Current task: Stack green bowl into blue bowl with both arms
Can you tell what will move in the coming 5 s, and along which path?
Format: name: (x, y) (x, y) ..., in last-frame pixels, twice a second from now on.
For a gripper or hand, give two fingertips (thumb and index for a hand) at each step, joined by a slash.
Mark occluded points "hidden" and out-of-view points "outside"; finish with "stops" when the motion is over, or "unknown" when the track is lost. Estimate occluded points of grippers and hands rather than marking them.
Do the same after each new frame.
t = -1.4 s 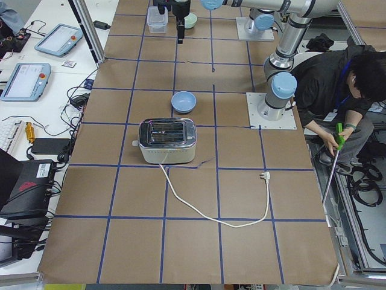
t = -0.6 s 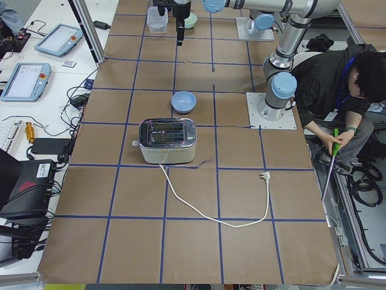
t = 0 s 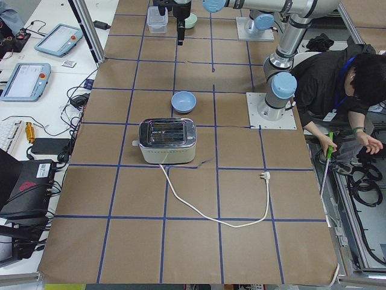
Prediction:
blue bowl: (183, 102) (183, 102) (183, 102) (183, 102) (183, 102) (184, 100) (184, 97) (184, 92) (183, 75) (182, 62) (183, 59)
green-handled reacher stick: (326, 172) (333, 175) (340, 179) (348, 178) (361, 144) (364, 138) (368, 132) (371, 127) (368, 124) (365, 111) (365, 105)
hand on the left: (337, 146)/(329, 156) (335, 138)/(330, 148) (334, 129)/(330, 139) (333, 121)/(330, 130) (327, 113)/(326, 120) (335, 114)/(335, 121) (344, 116)/(343, 122) (351, 116)/(351, 122) (349, 114)/(349, 120) (344, 103)/(347, 109) (345, 99)/(347, 105)
hand on the right: (367, 145)/(381, 148) (372, 114)/(382, 114) (377, 83)/(383, 80) (381, 56)/(384, 50) (382, 51)/(385, 47) (367, 78)/(370, 77) (351, 104)/(354, 107) (337, 126)/(340, 132) (335, 128)/(339, 133) (334, 127)/(333, 132) (331, 126)/(330, 132)
robot's left gripper: (181, 46)/(180, 34) (181, 47)/(180, 34) (181, 47)/(180, 35) (182, 56)/(181, 43) (184, 94)/(183, 81) (189, 111)/(188, 99) (188, 114)/(187, 107) (185, 105)/(185, 104) (186, 88)/(186, 87) (188, 70)/(187, 69) (191, 65)/(191, 65)
robot's right gripper: outside outside outside outside outside outside outside (182, 9)/(183, 2) (183, 16)/(184, 9) (184, 18)/(185, 12) (184, 20)/(185, 15)

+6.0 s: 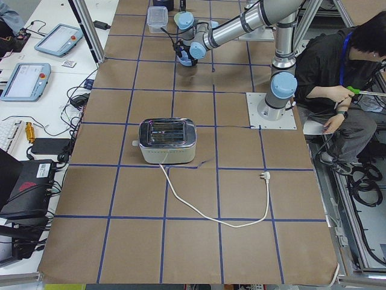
green bowl: (183, 19) (181, 22) (178, 25) (177, 29) (183, 41) (187, 48) (188, 50) (188, 53) stops
green-handled reacher stick: (368, 93) (373, 91) (379, 89) (382, 85) (371, 72) (361, 52) (357, 24) (358, 11) (358, 11) (365, 15) (375, 22)
hand on the left: (353, 94)/(350, 99) (365, 92)/(362, 99) (376, 91)/(374, 99) (382, 91)/(382, 99) (361, 94)/(365, 102) (350, 78)/(356, 80) (353, 42)/(357, 36) (355, 24)/(361, 18) (354, 24)/(361, 18) (360, 26)/(367, 22) (369, 30)/(375, 28)
hand on the right: (324, 126)/(323, 134) (329, 125)/(327, 131) (333, 124)/(331, 128) (339, 118)/(337, 121) (355, 82)/(359, 82) (357, 51)/(365, 48) (346, 32)/(353, 27) outside outside outside (346, 33)/(355, 30)
robot's left gripper: (194, 65)/(190, 59) (184, 63)/(181, 54) (181, 55)/(181, 46) (178, 45)/(178, 35) (174, 46)/(176, 35) (173, 48)/(175, 37) stops
robot's right gripper: (184, 17)/(184, 17) (181, 9)/(181, 9) (177, 13)/(177, 13) (178, 27)/(178, 27) (185, 41)/(186, 40) (189, 46)/(189, 45) (190, 47)/(190, 46) (187, 48)/(188, 45) (180, 40)/(182, 33) (174, 14)/(176, 7) outside

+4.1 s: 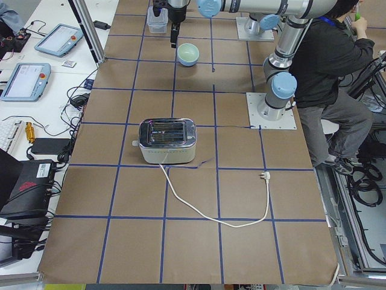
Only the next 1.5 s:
green-handled reacher stick: (358, 11) (368, 17) (377, 23) (381, 27)
hand on the left: (354, 24)/(361, 18) (362, 27)/(369, 24) (370, 30)/(377, 29) (377, 30)/(382, 32)
robot's right gripper: (177, 34)/(179, 27) (175, 8)/outside outside outside

